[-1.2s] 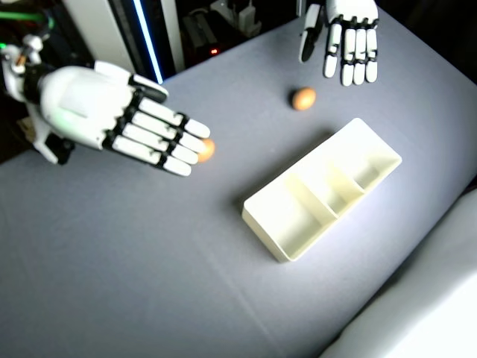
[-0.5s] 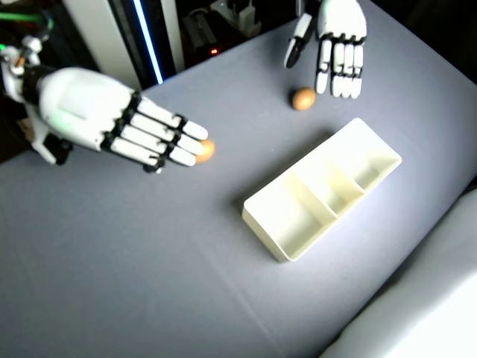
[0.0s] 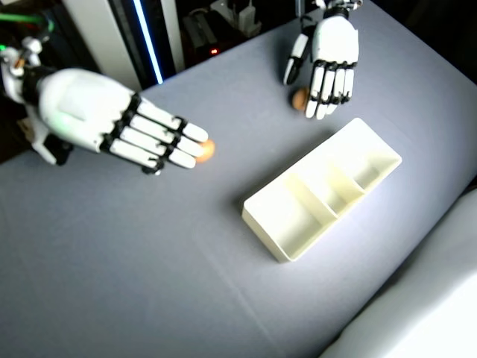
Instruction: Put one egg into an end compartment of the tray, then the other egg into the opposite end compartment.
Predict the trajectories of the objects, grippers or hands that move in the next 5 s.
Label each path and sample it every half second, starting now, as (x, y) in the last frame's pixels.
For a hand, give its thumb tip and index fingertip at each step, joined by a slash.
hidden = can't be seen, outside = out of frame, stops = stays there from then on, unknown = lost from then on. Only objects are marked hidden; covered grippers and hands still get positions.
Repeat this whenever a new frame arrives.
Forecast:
brown egg: (303, 98) (302, 97) (300, 90) (310, 75) (349, 93) (343, 141) (343, 149) (346, 145) (350, 147) stops
left robot hand: (160, 116)/(206, 138) (160, 116)/(206, 138) (159, 116)/(206, 138) (159, 116)/(205, 139) (159, 117)/(205, 141) (158, 117)/(204, 141) (167, 120)/(212, 132) (179, 123)/(222, 122) (193, 139)/(228, 146) (196, 143)/(216, 156) (209, 122)/(233, 132)
right robot hand: (287, 83)/(309, 116) (289, 91)/(305, 115) (293, 85)/(305, 105) (305, 68)/(315, 89) (343, 83)/(359, 108) (351, 115)/(373, 141) (349, 98)/(377, 118) (347, 69)/(382, 80) (350, 46)/(379, 52) (355, 41)/(388, 46) (350, 43)/(380, 54)

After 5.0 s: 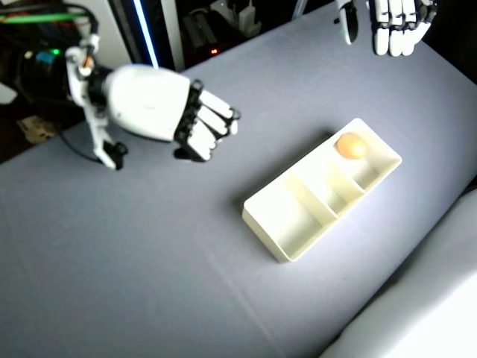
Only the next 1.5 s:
left robot hand: (209, 122)/(233, 132) (259, 150)/(284, 159) (289, 181)/(323, 192) (291, 177)/(341, 195)
right robot hand: (350, 43)/(380, 54) (345, 48)/(371, 63) (337, 50)/(365, 69) (332, 50)/(364, 69)

